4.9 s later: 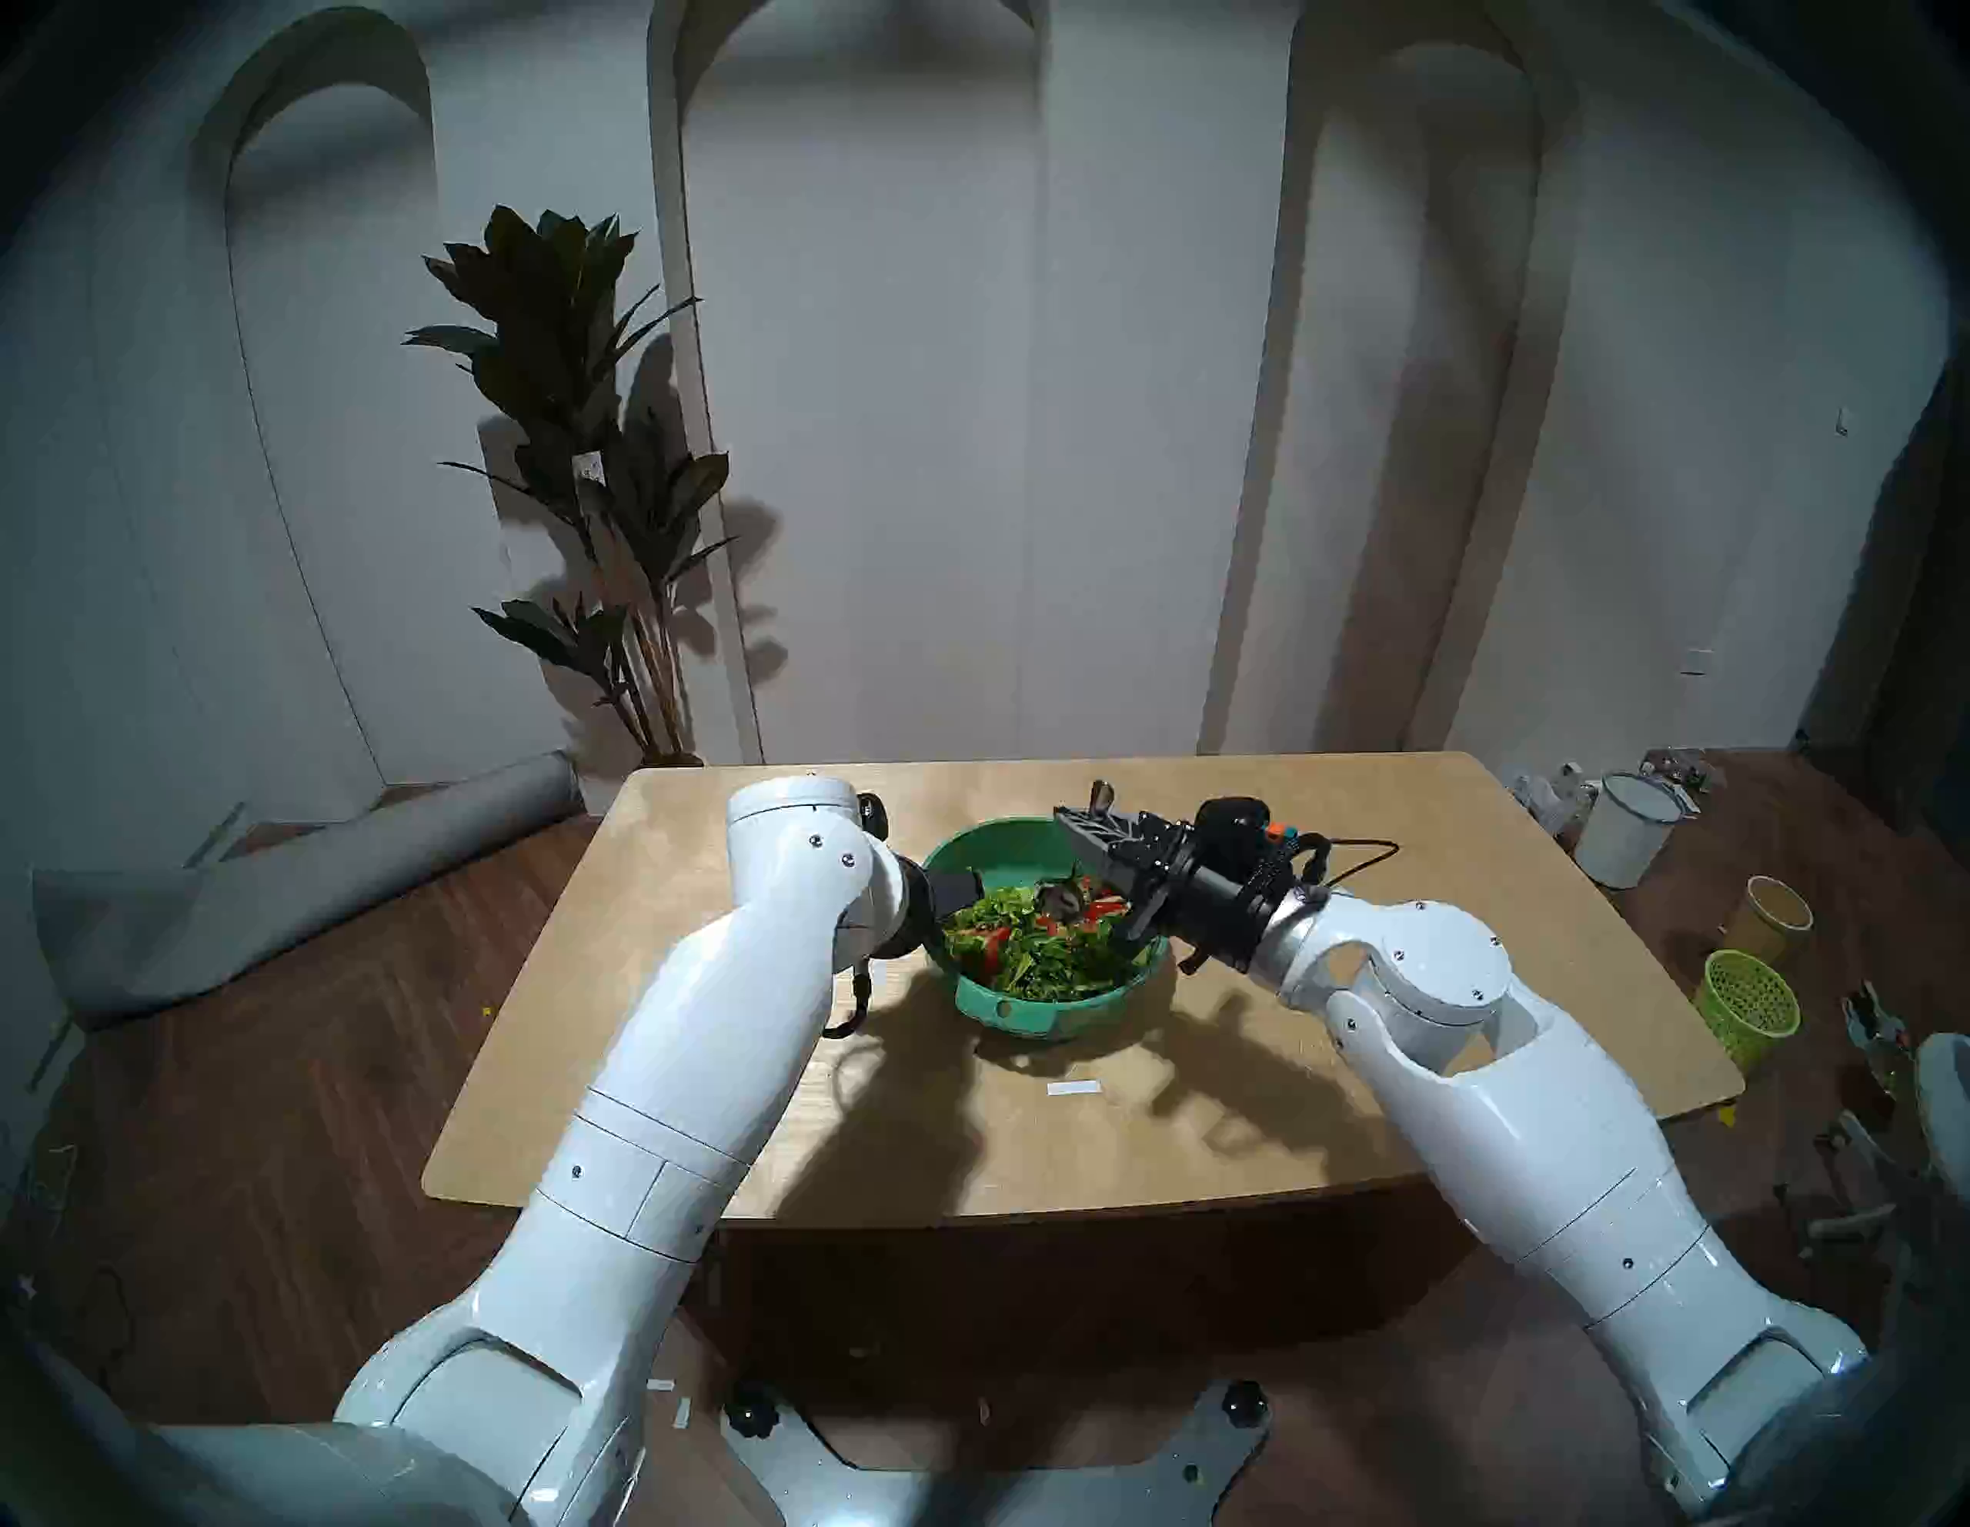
metal ladle: [1074, 865] [1041, 909] [1022, 935] [1039, 940] [1065, 942] [1054, 924] [1043, 907] [1034, 890] [1032, 878] [1030, 866] [1027, 853]
robot's right gripper: [1047, 815]/[1045, 817] [1006, 888]/[1004, 889] [984, 916]/[982, 918] [1022, 953]/[1021, 955] [1036, 942]/[1035, 944] [1023, 922]/[1022, 925] [1020, 905]/[1019, 907] [1013, 884]/[1012, 886] [1011, 868]/[1010, 870] [1005, 851]/[1004, 853] [1002, 836]/[1002, 838]

